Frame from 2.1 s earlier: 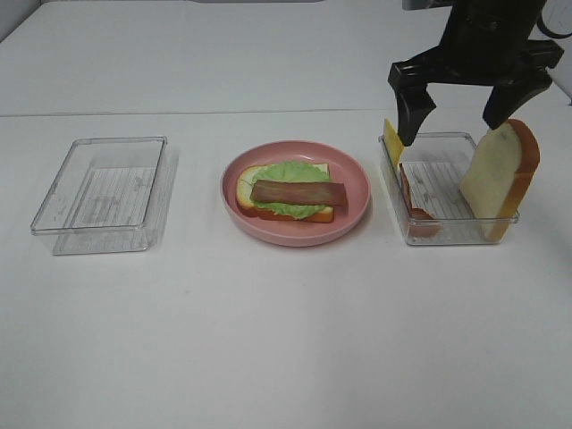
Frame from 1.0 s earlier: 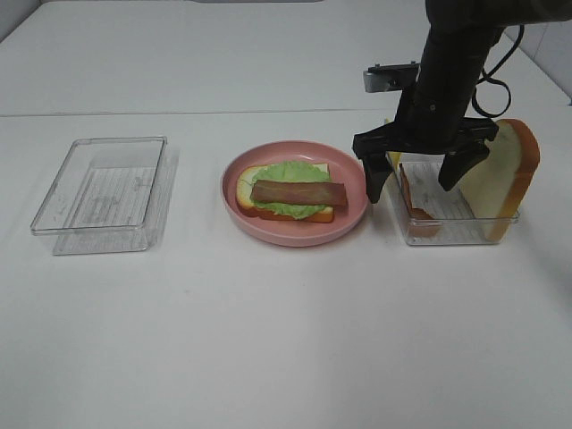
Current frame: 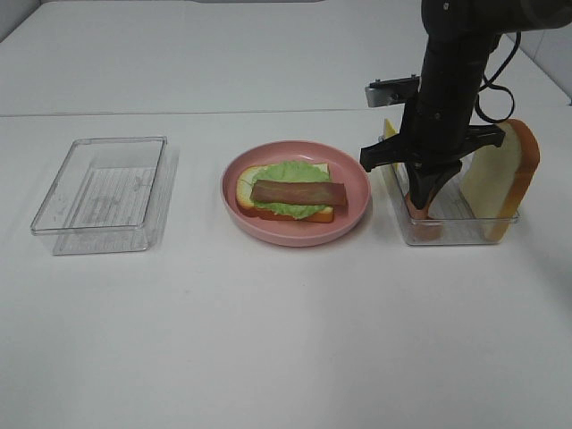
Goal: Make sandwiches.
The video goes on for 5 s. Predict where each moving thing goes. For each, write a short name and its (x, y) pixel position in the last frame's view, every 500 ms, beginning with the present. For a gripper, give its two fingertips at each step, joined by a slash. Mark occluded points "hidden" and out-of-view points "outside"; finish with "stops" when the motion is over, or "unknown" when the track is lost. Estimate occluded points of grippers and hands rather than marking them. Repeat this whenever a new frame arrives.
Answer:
bacon strip: (420, 209) (353, 182) (286, 154) (233, 136) (239, 156) (259, 170) (276, 172) (288, 175) stops
black robot gripper: (417, 209)/(424, 206) (353, 180)/(359, 177) (289, 151)/(295, 147) (241, 131)/(246, 128) (257, 149)/(263, 145) (277, 163)/(284, 156) (279, 172)/(308, 152) (281, 175)/(333, 139) (290, 104)/(356, 60) (356, 83)/(429, 57) (372, 103)/(445, 87)

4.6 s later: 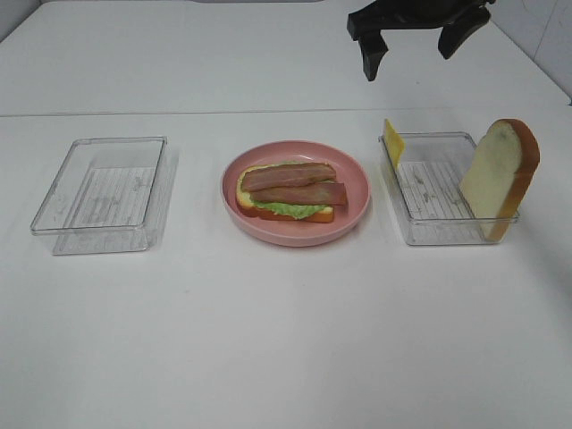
yellow cheese slice: (393, 149) (393, 149) (393, 149) (393, 149) (396, 145) (397, 105) (323, 114) (264, 153) (268, 174) (280, 179) (288, 181)
black robot gripper: (371, 80)/(445, 59) (372, 110)/(444, 94) (360, 158)/(427, 143) (378, 158)/(405, 151) (391, 150)/(398, 144) (396, 107)/(402, 103) (323, 114)/(329, 110) (264, 151)/(270, 146) (274, 170)/(280, 164) (294, 174)/(299, 167) (293, 172)/(312, 159)

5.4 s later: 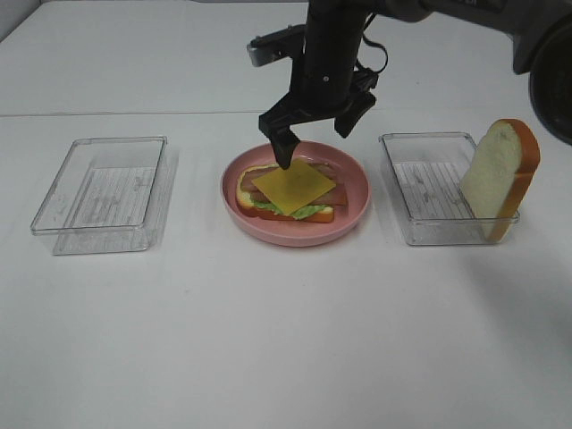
white bread slice: (500, 179) (500, 179) (500, 179) (500, 179) (500, 179) (500, 179) (500, 179) (499, 179) (491, 129) (402, 102) (303, 110)
black robot gripper: (284, 169)/(343, 138) (352, 77)/(419, 46) (460, 33)/(526, 13) (508, 69)/(570, 55) (490, 115)/(570, 109) (476, 133)/(556, 131) (463, 170)/(540, 167) (486, 173)/(525, 161) (480, 119)/(519, 108) (392, 92)/(432, 83) (294, 101)/(333, 97)

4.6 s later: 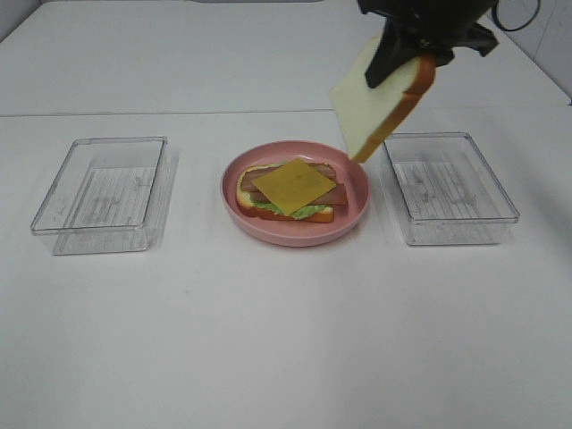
white bread slice: (382, 97) (300, 115) (285, 143) (275, 165) (282, 167) (288, 171) (291, 175) stops
black robot gripper: (372, 88)/(412, 79) (292, 106)/(329, 103) (280, 130)/(314, 133) (270, 150)/(305, 158) (272, 153)/(322, 163) (283, 153)/(343, 160) (322, 148)/(385, 143) (382, 124)/(453, 104) (422, 93)/(500, 66) outside outside

